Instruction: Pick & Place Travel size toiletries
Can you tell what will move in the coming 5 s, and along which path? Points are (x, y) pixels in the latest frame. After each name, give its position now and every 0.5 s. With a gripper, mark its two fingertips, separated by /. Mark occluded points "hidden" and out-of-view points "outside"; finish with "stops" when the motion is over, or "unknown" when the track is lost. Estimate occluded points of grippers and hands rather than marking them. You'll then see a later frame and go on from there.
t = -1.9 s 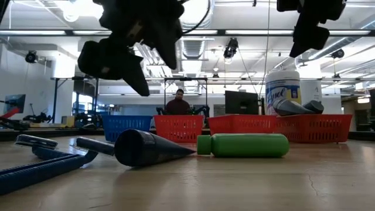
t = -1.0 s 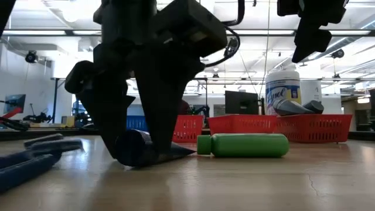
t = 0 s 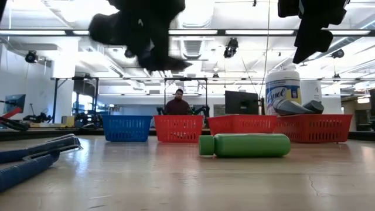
dark blue tube: (163, 62) (154, 68) (144, 74) (133, 98) (129, 128) (129, 134) stops
blue disposable razor: (35, 151) (35, 151) (35, 151) (35, 151) (35, 151) (35, 151) (35, 151) (35, 151) (82, 100) (142, 22) hidden
robot's left gripper: (152, 72)/(164, 65) (185, 85)/(194, 79) (146, 74)/(155, 70) (127, 105)/(138, 101) (131, 89)/(147, 79) (11, 102)/(42, 92) (12, 142)/(47, 139) (32, 157)/(46, 158) (97, 103)/(100, 102) (156, 6)/(157, 3) outside
robot's right gripper: (297, 48)/(296, 63) (289, 46)/(291, 62) (287, 48)/(288, 61) (286, 48)/(288, 62) (287, 47)/(290, 63) (290, 48)/(293, 65) (291, 48)/(293, 65) (292, 49)/(293, 65) (290, 45)/(291, 61) outside/(218, 8) outside/(178, 14)

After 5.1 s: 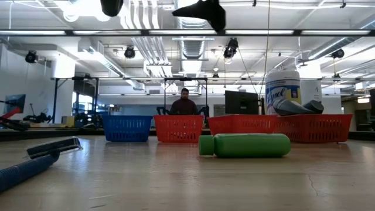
blue disposable razor: hidden hidden hidden hidden hidden (156, 2) (182, 55) (182, 87) (181, 122) (180, 136) (180, 136)
robot's left gripper: outside outside outside outside outside outside (110, 43)/(122, 24) (107, 45)/(119, 28) (107, 46)/(119, 28) (84, 64)/(91, 44) (40, 112)/(78, 95)
robot's right gripper: outside/(174, 14) outside/(161, 3) outside outside outside outside/(154, 1) (180, 60)/(180, 61) (179, 95)/(181, 96) (178, 112)/(184, 116) (184, 65)/(195, 77) (219, 47)/(233, 61)

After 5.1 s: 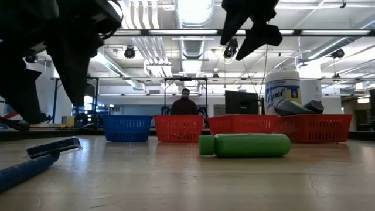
blue disposable razor: (34, 164) (34, 164) (35, 162) (60, 134) (128, 91) (173, 93) (175, 112) (178, 132) (178, 135) stops
robot's left gripper: (34, 120)/(79, 103) (9, 145)/(77, 141) (21, 168)/(64, 165) (51, 165)/(55, 165) (141, 80)/(143, 79) (172, 97)/(173, 96) (174, 118)/(177, 116) (176, 102)/(187, 95) (179, 51)/(183, 36) (178, 55)/(183, 33) (216, 99)/(222, 89)
robot's right gripper: (223, 46)/(237, 60) (231, 40)/(243, 56) (233, 41)/(242, 56) (234, 43)/(241, 54) (244, 6)/(250, 21) (253, 5)/(261, 19) (251, 16)/(260, 28) (254, 18)/(263, 29) (300, 37)/(291, 49) (325, 29)/(301, 51) (363, 26)/(329, 49)

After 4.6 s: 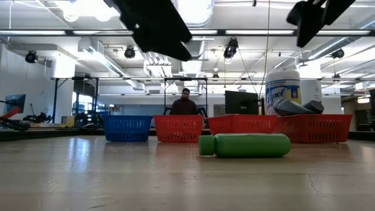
green bottle: (245, 145) (245, 145) (246, 145) (247, 145) (247, 144) (247, 129) (227, 24) (211, 2) (209, 2) (210, 2) (214, 5)
robot's left gripper: (187, 60)/(189, 40) (220, 111)/(228, 104) (220, 141)/(232, 146) (226, 151)/(246, 145) (227, 153)/(242, 152) (230, 134)/(237, 133) (215, 29)/(221, 23) outside (211, 2)/outside stops
robot's right gripper: (327, 25)/(301, 47) (370, 24)/(333, 48) outside/(337, 47) (371, 25)/(334, 47) (370, 26)/(333, 48) (362, 19)/(332, 44) outside/(289, 17) outside/(246, 10) outside/(230, 6) outside/(233, 8) outside/(226, 5)

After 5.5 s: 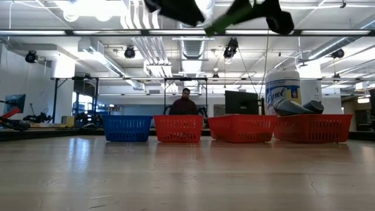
green bottle: (229, 19) (244, 71) (244, 103) (240, 131) stops
robot's left gripper: (195, 26)/(203, 21) (150, 51)/(159, 49) (122, 61)/(129, 53) (112, 55)/(117, 40) (124, 28)/outside (144, 37)/(143, 17) (132, 56)/(138, 47) (136, 57)/(144, 52) (129, 35)/(134, 27) (93, 27)/(100, 20) (68, 39)/(79, 36)
robot's right gripper: (227, 15)/(231, 23) (249, 64)/(255, 67) (238, 101)/(244, 101) (228, 109)/(242, 110) (208, 42)/(218, 62) (181, 21)/(188, 37) (210, 44)/(218, 48) (224, 36)/(232, 37) (226, 35)/(235, 38) (220, 31)/(230, 36) (219, 29)/(230, 34)

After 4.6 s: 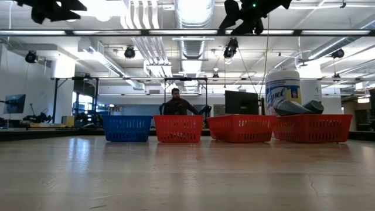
robot's left gripper: (89, 29)/(97, 22) (61, 42)/(73, 40) (40, 62)/(59, 63) (33, 90)/(54, 89) (5, 77)/(30, 74) (5, 77)/(29, 74) (53, 72)/(69, 72) (57, 87)/(72, 85) (50, 85)/(66, 87) stops
robot's right gripper: (219, 29)/(230, 34) (219, 29)/(231, 34) (219, 30)/(230, 34) (219, 30)/(231, 35) (219, 29)/(231, 36) (219, 30)/(230, 35) (221, 32)/(230, 38) (221, 34)/(230, 39) (221, 34)/(229, 39) (221, 34)/(229, 39) (245, 17)/(254, 24)

